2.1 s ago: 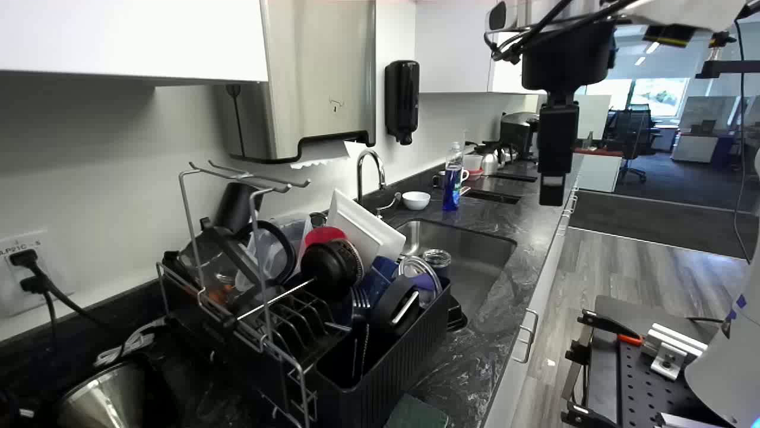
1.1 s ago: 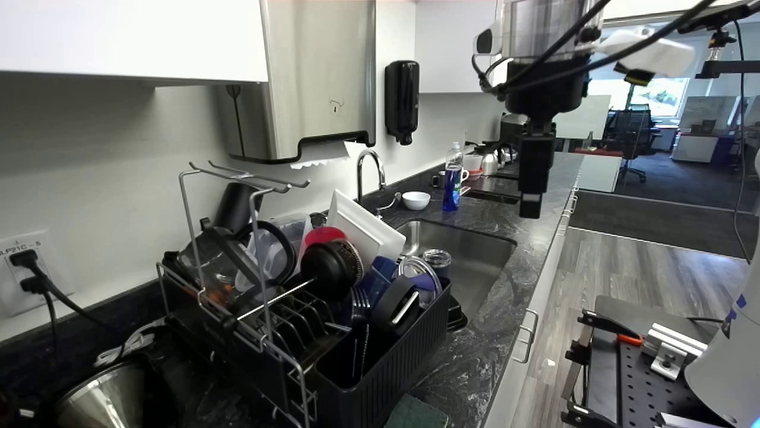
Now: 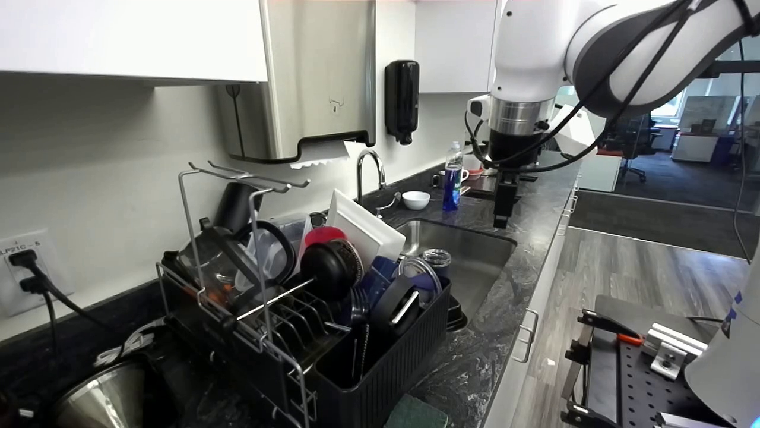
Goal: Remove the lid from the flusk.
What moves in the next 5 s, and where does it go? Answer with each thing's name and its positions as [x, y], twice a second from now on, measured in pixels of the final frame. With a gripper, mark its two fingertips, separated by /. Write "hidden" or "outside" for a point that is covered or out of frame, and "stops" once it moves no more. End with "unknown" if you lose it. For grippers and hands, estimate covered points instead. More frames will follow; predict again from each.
gripper: [501, 197]/[498, 225] [500, 204]/[496, 232] [498, 204]/[495, 231] [485, 215]/[483, 242] [474, 223]/[472, 251] [460, 235]/[457, 263] [453, 244]/[449, 271] [444, 236]/[439, 263] [441, 234]/[436, 260] [438, 239]/[433, 265] [434, 244]/[431, 270]

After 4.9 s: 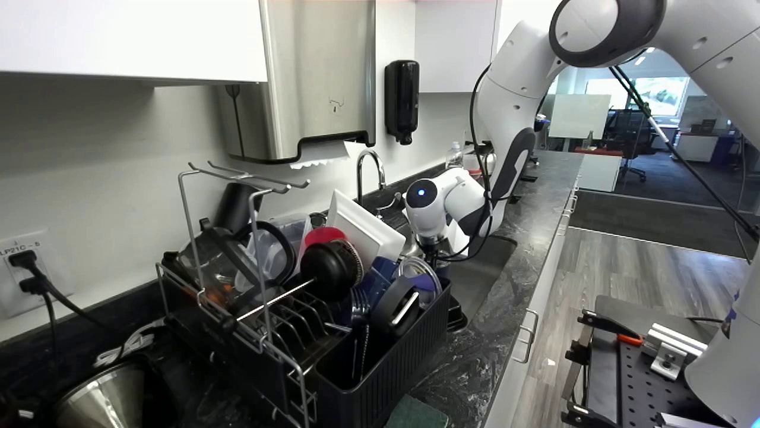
clear plastic lid: [436, 258] [436, 258] [436, 258] [436, 258] [436, 258] [436, 254] [439, 248] [451, 253] [460, 258] [471, 260] [477, 259]
dark blue flask mug: [435, 273] [435, 273] [435, 273] [435, 273] [435, 273] [435, 270] [439, 264] [449, 269] [460, 275] [471, 278] [473, 277]
gripper: [435, 243]/[432, 268] [431, 245]/[429, 271] [432, 247]/[430, 273] [433, 254]/[432, 269] [433, 260]/[432, 263] [432, 260]/[432, 262] [434, 244]/[433, 246] [446, 253]/[446, 255] [453, 256]/[453, 258] [469, 260]/[469, 263] [482, 266]/[482, 269]

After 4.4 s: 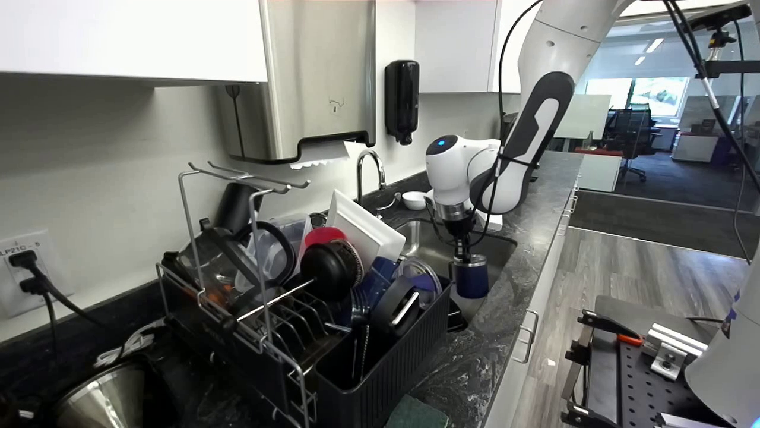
clear plastic lid: [470, 260] [476, 259] [482, 259] [486, 258] [485, 259] [484, 264] [483, 265] [489, 258] [517, 256] [502, 251] [482, 248]
dark blue flask mug: [470, 278] [473, 277] [476, 276] [477, 275] [477, 277] [477, 282] [479, 283] [479, 276] [449, 282] stops
gripper: [465, 259]/[465, 261] [480, 266]/[480, 269] [486, 264]/[486, 267] [491, 264]/[492, 266] [491, 264]/[492, 266] [488, 269]/[489, 271] [490, 268]/[492, 270] [496, 259]/[498, 261] [531, 255]/[533, 256] [513, 253]/[515, 255] [486, 254]/[486, 256]

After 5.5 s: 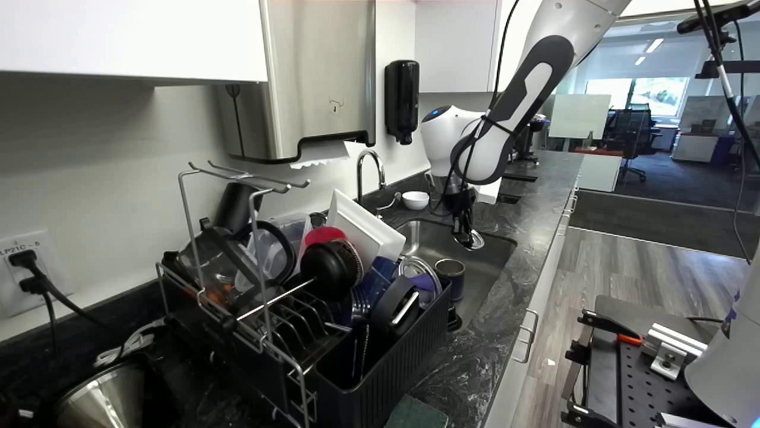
clear plastic lid: [471, 240] [475, 232] [478, 224] [483, 217] [493, 215] [503, 212] [509, 209] stops
gripper: [468, 243]/[467, 245] [463, 234]/[462, 236] [470, 226]/[469, 228] [474, 221]/[472, 222] [482, 218]/[480, 220] [493, 215]/[491, 216] [500, 213]/[498, 214] [500, 212]/[498, 214] [492, 206]/[491, 207] [495, 205]/[493, 207] [501, 208]/[499, 210]

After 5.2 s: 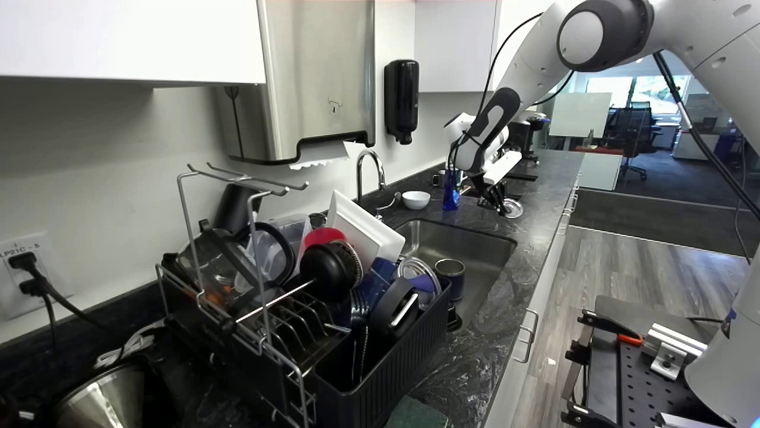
clear plastic lid: [511, 208] [511, 216] [510, 221] [511, 225] stops
gripper: [503, 212]/[502, 214] [505, 220]/[504, 222] [505, 225]/[504, 227] [508, 231]/[507, 232] [508, 232]/[507, 233] [509, 231]/[508, 233] [509, 231]/[508, 232] [509, 227]/[506, 233] [508, 218]/[500, 233] [504, 195]/[492, 211] [517, 180]/[502, 194]

